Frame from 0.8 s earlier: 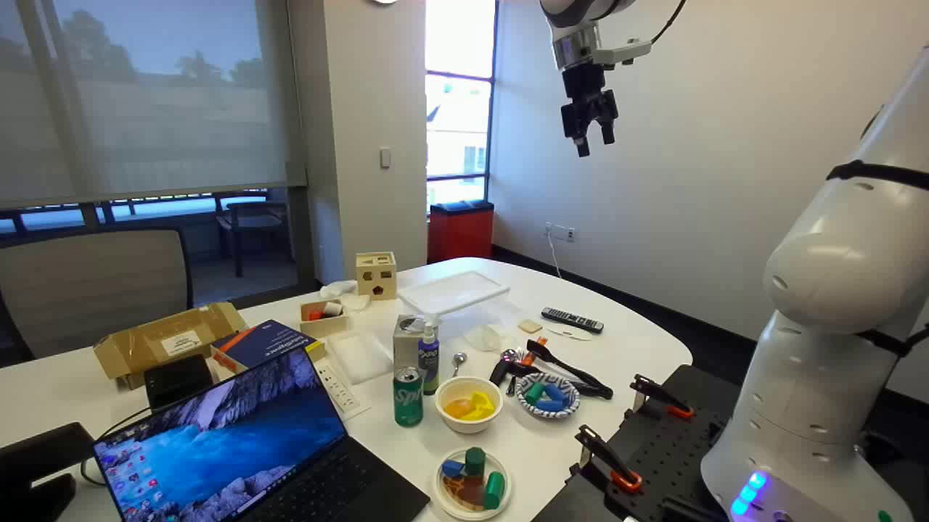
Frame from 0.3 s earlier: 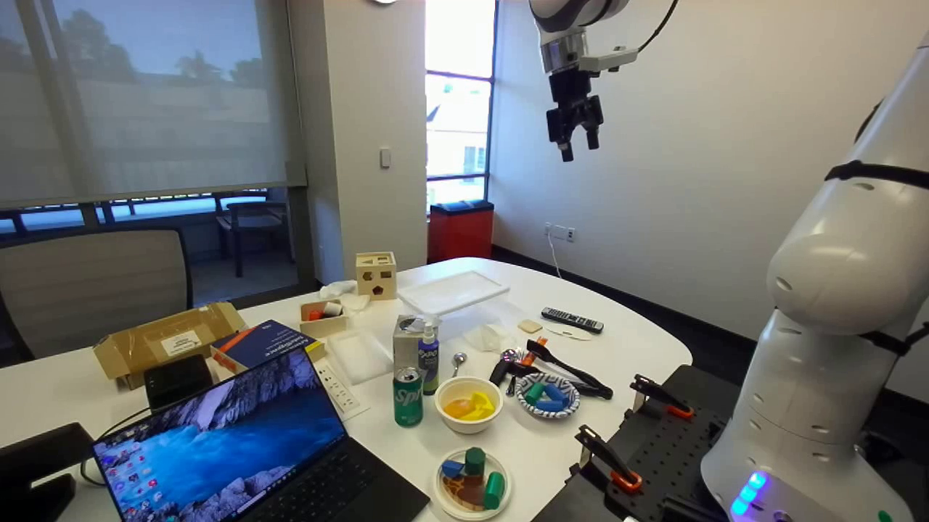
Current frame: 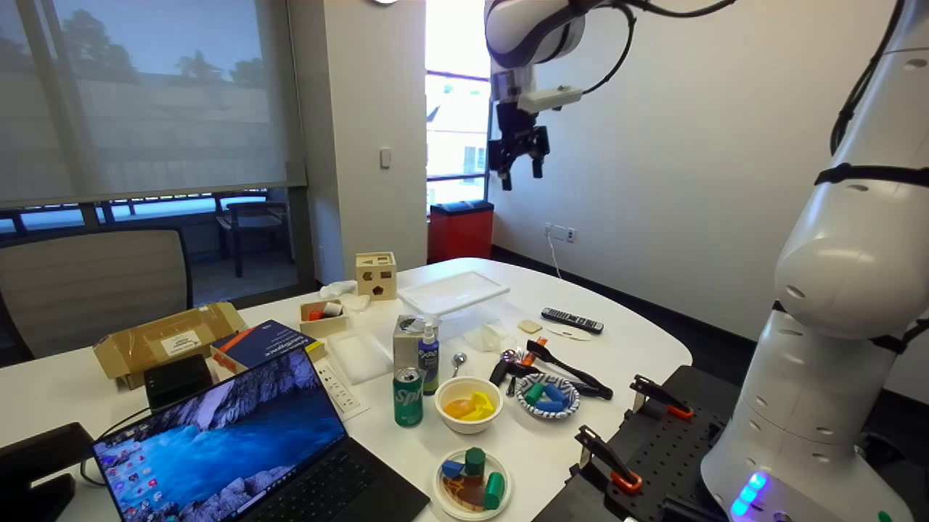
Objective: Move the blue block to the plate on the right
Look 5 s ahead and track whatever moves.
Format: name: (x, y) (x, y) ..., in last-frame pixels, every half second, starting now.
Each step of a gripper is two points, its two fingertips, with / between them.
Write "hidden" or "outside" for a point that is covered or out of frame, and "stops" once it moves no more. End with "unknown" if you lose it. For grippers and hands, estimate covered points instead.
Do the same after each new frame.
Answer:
gripper: (536, 178)/(509, 189) (470, 259)/(437, 274) (476, 334)/(438, 351) (451, 398)/(408, 413) (465, 427)/(421, 446) (464, 424)/(426, 446) (456, 439)/(421, 464) (461, 451)/(427, 477) (461, 449)/(427, 473) (456, 462)/(436, 477) (449, 466)/(438, 474)

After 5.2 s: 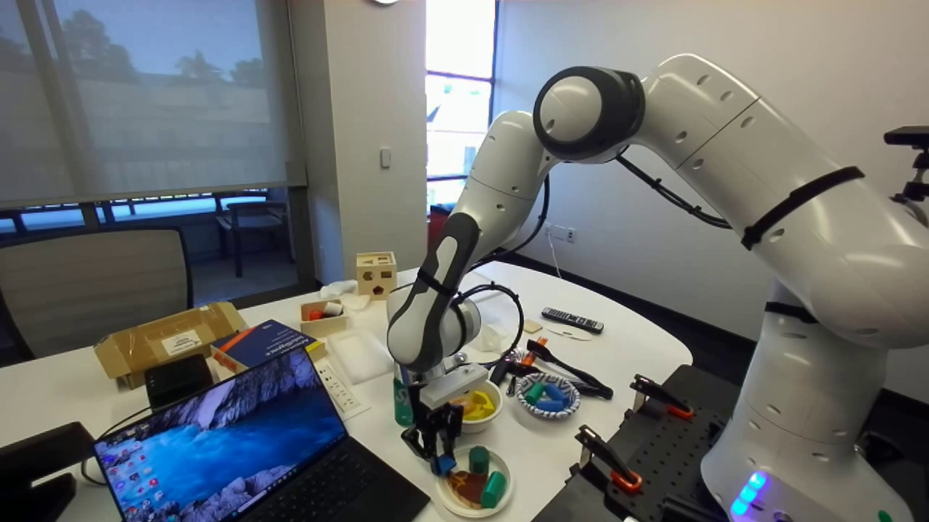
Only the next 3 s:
blue block: (444, 464) (463, 422) (514, 380) (555, 376) (560, 390) stops
gripper: (449, 462)/(437, 471) (465, 422)/(453, 429) (523, 377)/(510, 381) (567, 378)/(553, 378) (572, 394)/(559, 393) (576, 394)/(552, 388) (591, 376)/(554, 366)

